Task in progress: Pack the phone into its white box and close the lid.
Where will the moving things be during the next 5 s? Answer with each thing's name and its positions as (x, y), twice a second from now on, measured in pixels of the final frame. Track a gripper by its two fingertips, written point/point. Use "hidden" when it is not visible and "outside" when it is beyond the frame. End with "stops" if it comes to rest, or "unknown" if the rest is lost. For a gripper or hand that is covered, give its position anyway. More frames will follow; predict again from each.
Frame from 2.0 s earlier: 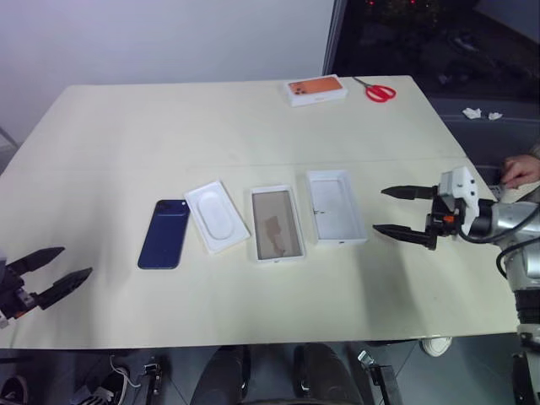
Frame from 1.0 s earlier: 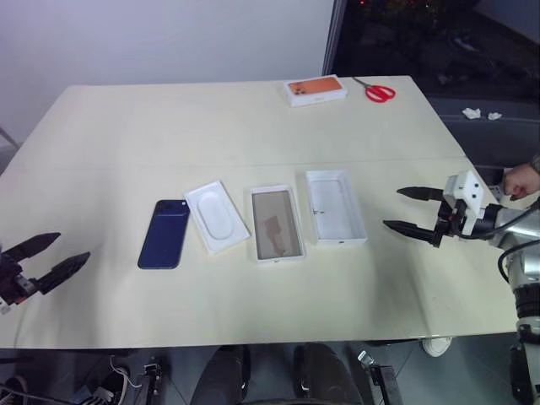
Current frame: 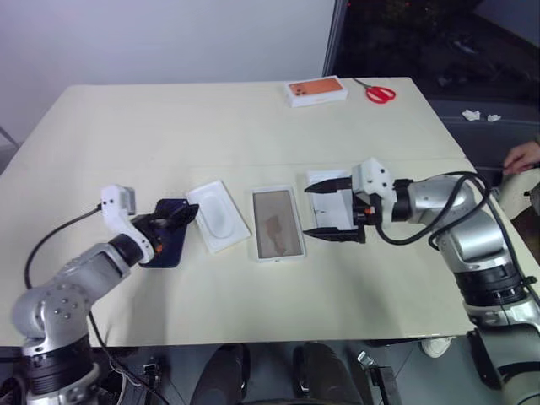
white insert tray: (217, 216) (217, 216) (217, 216) (220, 214) (224, 213) (236, 211) (252, 211) (268, 211) (281, 219) (283, 223) (283, 223)
left gripper: (198, 204)/(197, 209) (207, 210)/(205, 216) (216, 216)/(213, 222) (218, 218)/(215, 224) (218, 222)/(216, 227) (225, 223)/(222, 228) (239, 222)/(236, 227) (253, 222)/(250, 226) (266, 223)/(263, 228) (231, 207)/(241, 210) (205, 203)/(218, 212)
right gripper: (304, 191)/(302, 232) (305, 189)/(302, 230) (305, 187)/(302, 228) (305, 186)/(301, 227) (303, 184)/(299, 225) (306, 185)/(301, 225) (313, 188)/(308, 228) (320, 192)/(314, 230) (322, 193)/(317, 231) (306, 185)/(302, 207) (272, 224)/(270, 231)

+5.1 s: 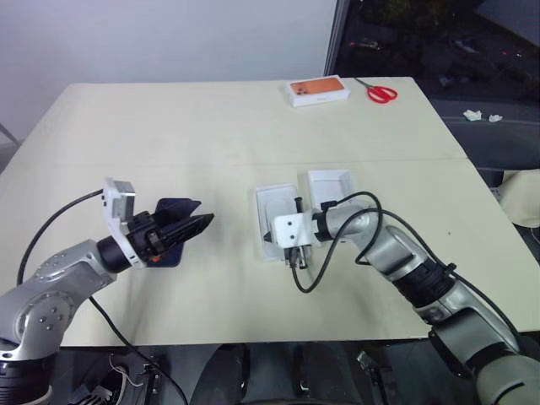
white insert tray: (283, 223) (276, 221) (271, 220) (271, 220) (271, 220) (271, 220) (271, 220) (266, 220) stops
white box base: (283, 223) (276, 222) (271, 222) (271, 222) (271, 222) (271, 222) (271, 222) (266, 222) stops
left gripper: (201, 202)/(214, 214) (201, 201)/(215, 213) (204, 200)/(218, 212) (206, 202)/(219, 214) (199, 204)/(211, 216) (160, 209)/(164, 219) (121, 214)/(117, 222) (139, 230)/(135, 240) (146, 231)/(142, 239) (149, 230)/(145, 238) (153, 228)/(149, 237)
right gripper: (265, 235)/(263, 239) (260, 220)/(259, 224) (262, 202)/(261, 205) (266, 208)/(265, 212) (263, 213)/(262, 217) (231, 212)/(230, 215) (199, 210)/(198, 213) (181, 235)/(180, 240) (180, 236)/(179, 241) (183, 234)/(182, 239) (185, 233)/(185, 238)

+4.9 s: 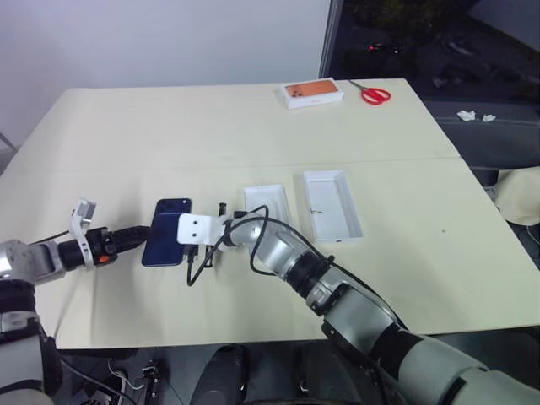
dark blue phone: (167, 232) (166, 233) (165, 229) (161, 232) (157, 231) (160, 226) (161, 223) (166, 220) (167, 219) stops
white insert tray: (266, 220) (266, 220) (266, 220) (263, 221) (263, 221) (263, 221) (263, 221) (262, 221) (258, 222) (250, 219) (228, 204)
white box base: (266, 222) (266, 222) (266, 222) (263, 223) (263, 223) (263, 223) (263, 223) (262, 223) (258, 223) (250, 221) (228, 206)
left gripper: (153, 229)/(149, 237) (152, 228)/(149, 236) (171, 228)/(168, 235) (168, 239)/(165, 243) (162, 240)/(159, 244) (165, 228)/(163, 233) (167, 226)/(165, 231) (171, 223)/(169, 228) (173, 222)/(171, 228) stops
right gripper: (186, 233)/(185, 238) (185, 234)/(184, 239) (184, 233)/(183, 238) (182, 233)/(181, 238) (179, 221)/(178, 226) (180, 198)/(181, 208) (249, 237)/(253, 272) (255, 242)/(260, 273) (255, 246)/(257, 264) (248, 245)/(248, 256) (223, 230)/(220, 238)

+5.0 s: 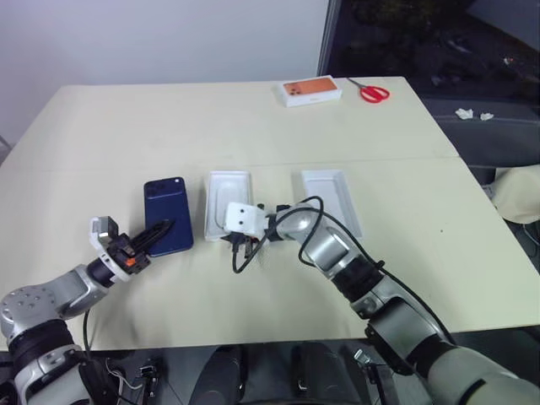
dark blue phone: (169, 217) (176, 203) (221, 197) (218, 199) (218, 201) (228, 201) (227, 204) (227, 204) (230, 205) (240, 209) (258, 219)
white insert tray: (228, 204) (228, 204) (228, 204) (225, 203) (224, 203) (227, 203) (227, 204) (227, 204) (230, 205) (240, 209) (258, 219)
white box base: (228, 206) (228, 206) (228, 206) (225, 205) (224, 205) (227, 206) (227, 206) (227, 206) (230, 207) (241, 210) (259, 220)
left gripper: (175, 220)/(173, 225) (183, 208)/(181, 213) (225, 203)/(223, 208) (223, 196)/(220, 204) (220, 194)/(216, 204) (223, 197)/(216, 207) (202, 197)/(192, 207) (183, 196)/(180, 202) (209, 207)/(208, 213) (218, 213)/(217, 219) (236, 223)/(234, 228)
right gripper: (223, 230)/(220, 238) (228, 202)/(221, 240) (267, 192)/(258, 224) (270, 191)/(259, 223) (269, 190)/(258, 221) (267, 189)/(256, 219) (267, 188)/(255, 219) (262, 190)/(262, 193) (252, 200)/(251, 203) (262, 207)/(262, 211) (280, 218)/(280, 221)

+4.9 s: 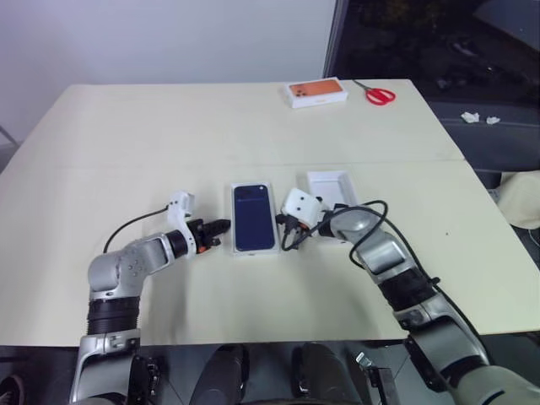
dark blue phone: (254, 218) (276, 224) (298, 230) (313, 235) (311, 235) (302, 239) stops
white insert tray: (254, 218) (276, 224) (298, 230) (313, 235) (311, 235) (302, 239) stops
white box base: (255, 219) (277, 225) (298, 230) (313, 235) (309, 236) (301, 240) stops
white box lid: (336, 208) (348, 209) (360, 210) (371, 206) (368, 201) (362, 199) (362, 197) (364, 195) (354, 192) (300, 177) (261, 185)
left gripper: (231, 222)/(229, 227) (253, 227)/(251, 232) (275, 232)/(272, 236) (283, 232)/(289, 236) (271, 224)/(289, 231) (257, 227)/(277, 238) (231, 218)/(249, 235) (208, 210)/(224, 233) (206, 202)/(223, 227) (201, 192)/(219, 216) (195, 190)/(215, 214)
right gripper: (276, 217)/(275, 220) (298, 222)/(297, 226) (320, 227)/(319, 231) (339, 223)/(334, 239) (340, 218)/(330, 245) (334, 214)/(324, 244) (346, 203)/(332, 231) (358, 192)/(339, 217) (350, 200)/(339, 212) (297, 186)/(296, 193) (257, 190)/(262, 197)

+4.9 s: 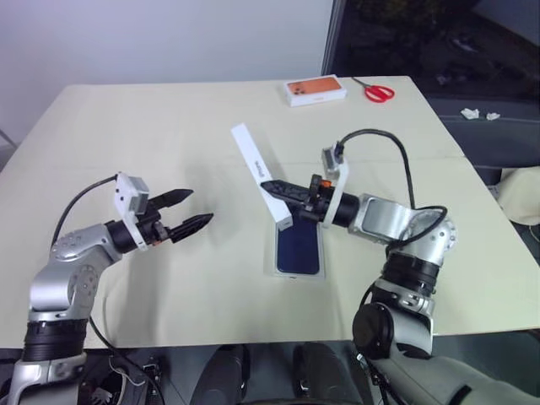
white box lid: (264, 178) (248, 211) (259, 204) (261, 201) (242, 213) (246, 221) (253, 225) (265, 228) (273, 233) stops
left gripper: (194, 191)/(213, 214) (199, 188)/(219, 212) (203, 190)/(224, 213) (211, 191)/(231, 213) (213, 192)/(234, 214) (225, 206)/(233, 216) (237, 216)/(239, 218) (252, 217)/(255, 219) (251, 215)/(253, 218) (236, 221)/(238, 224) (250, 227)/(251, 230)
right gripper: (260, 184)/(265, 192) (243, 212)/(249, 219) (252, 193)/(257, 202) (254, 190)/(259, 198) (236, 208)/(242, 216) (240, 217)/(246, 224) (257, 214)/(261, 222) (293, 199)/(287, 211) (313, 200)/(303, 212) (310, 213)/(307, 215) (305, 222)/(304, 225)

